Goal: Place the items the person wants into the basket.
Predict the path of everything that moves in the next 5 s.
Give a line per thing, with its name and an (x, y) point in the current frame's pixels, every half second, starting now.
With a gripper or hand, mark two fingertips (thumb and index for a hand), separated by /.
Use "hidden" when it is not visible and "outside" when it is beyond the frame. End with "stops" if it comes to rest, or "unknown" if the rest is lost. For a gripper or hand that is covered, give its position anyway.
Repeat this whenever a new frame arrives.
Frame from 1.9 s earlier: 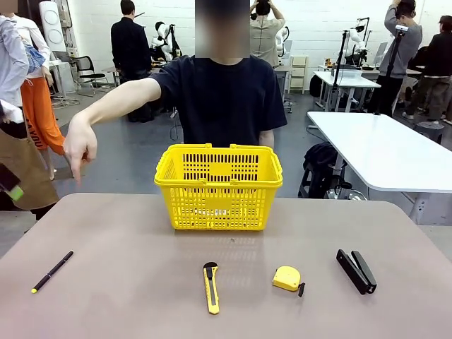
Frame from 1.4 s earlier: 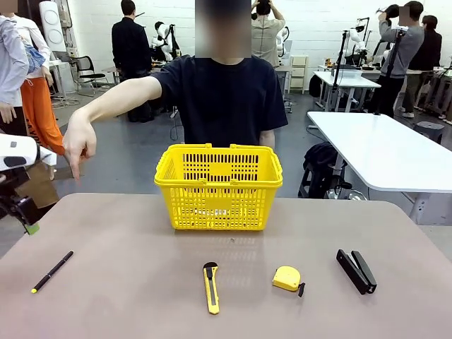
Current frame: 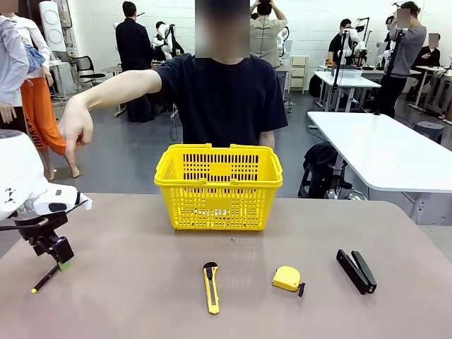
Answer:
black pen with yellow tip: (52, 272) (52, 272) (52, 272) (52, 272) (49, 270) (38, 257) (16, 193) (12, 145) (13, 146) (15, 145) (58, 136)
robot's left gripper: (64, 267)/(42, 253) (68, 272)/(47, 257) (62, 264)/(62, 263) (64, 262)/(62, 261) (63, 262)/(61, 260) (57, 252)/(54, 250) (30, 190)/(27, 188) (25, 141)/(22, 139) (27, 143)/(24, 141) (27, 143)/(24, 141) (77, 131)/(76, 129)

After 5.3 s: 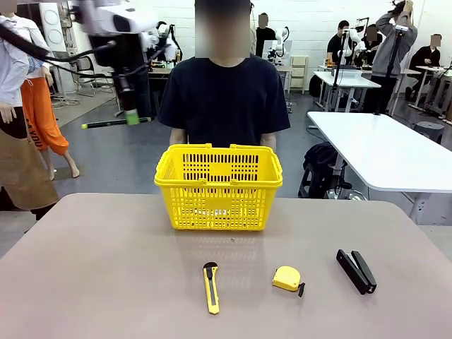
black pen with yellow tip: (117, 123) (148, 132) (180, 141) (187, 143) (187, 143) (197, 150) (206, 156) (210, 167) (208, 182) (208, 184) (213, 211)
robot's left gripper: (136, 122)/(135, 120) (180, 135)/(180, 133) (199, 146)/(200, 144) (199, 146)/(200, 144) (199, 146)/(200, 144) (208, 152)/(209, 151) (221, 158)/(221, 157) (222, 169)/(222, 167) (220, 183)/(221, 181) (218, 189)/(221, 180) (218, 189)/(221, 180)

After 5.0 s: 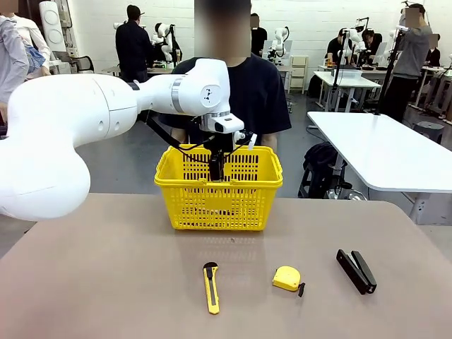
robot's left gripper: (218, 189)/(221, 180) (217, 189)/(221, 177) (213, 169)/(217, 157) (166, 126)/(171, 114) (93, 153)/(97, 134) (84, 161)/(87, 140) (90, 162)/(91, 142) (90, 162)/(92, 141) (83, 156)/(86, 136) outside outside

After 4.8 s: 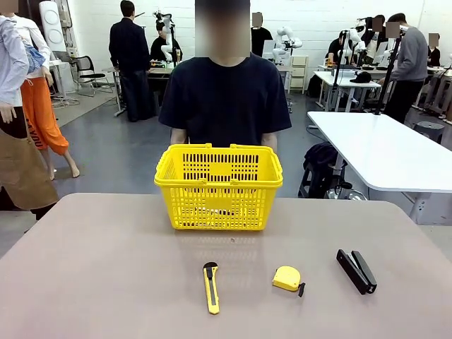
hand on the right: outside outside outside outside (255, 94)/(262, 96) (225, 150)/(233, 160) (220, 176)/(215, 198) (222, 176)/(216, 201) (223, 175)/(215, 200) (223, 173)/(216, 196) (228, 170)/(220, 194)
robot's left gripper: outside outside outside outside outside outside outside outside outside outside (114, 154)/(87, 149)

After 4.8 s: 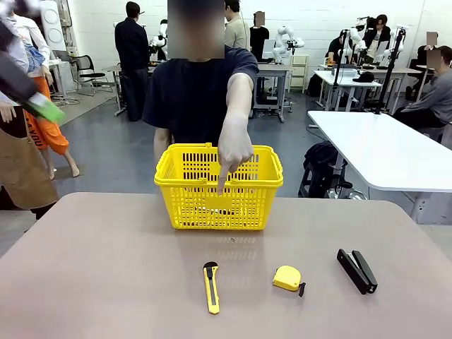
hand on the right: (226, 170)/(219, 194) (230, 170)/(222, 193) (232, 168)/(222, 189) (232, 168)/(224, 190) (231, 167)/(224, 189) (230, 166)/(223, 187) (230, 164)/(222, 185) (223, 146)/(216, 162) (230, 141)/(225, 152) outside outside
robot's left gripper: (57, 120)/(45, 117) (155, 198)/(122, 191) (167, 215)/(133, 208) (167, 215)/(134, 208) (172, 221)/(138, 212) (208, 280)/(171, 265) (221, 279)/(184, 271) (226, 285)/(190, 277) (227, 291)/(191, 282) (228, 291)/(192, 283) (226, 295)/(198, 289)

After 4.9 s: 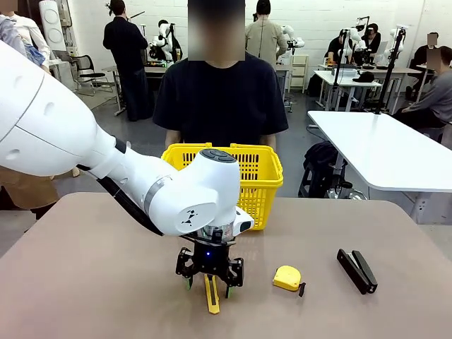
yellow utility knife: (211, 287) (213, 288) (216, 288) (208, 267) (198, 240) (194, 225) (191, 213) (187, 194) (180, 144) (191, 131) (184, 138)
robot's left gripper: (226, 295)/(194, 288) (219, 293)/(213, 291) (223, 293)/(213, 290) (222, 292)/(212, 290) (208, 249)/(197, 245) (205, 203)/(192, 200) (200, 204)/(187, 200) (201, 202)/(189, 199) (179, 145)/(171, 141) (188, 136)/(184, 131) (179, 141)/(179, 137)

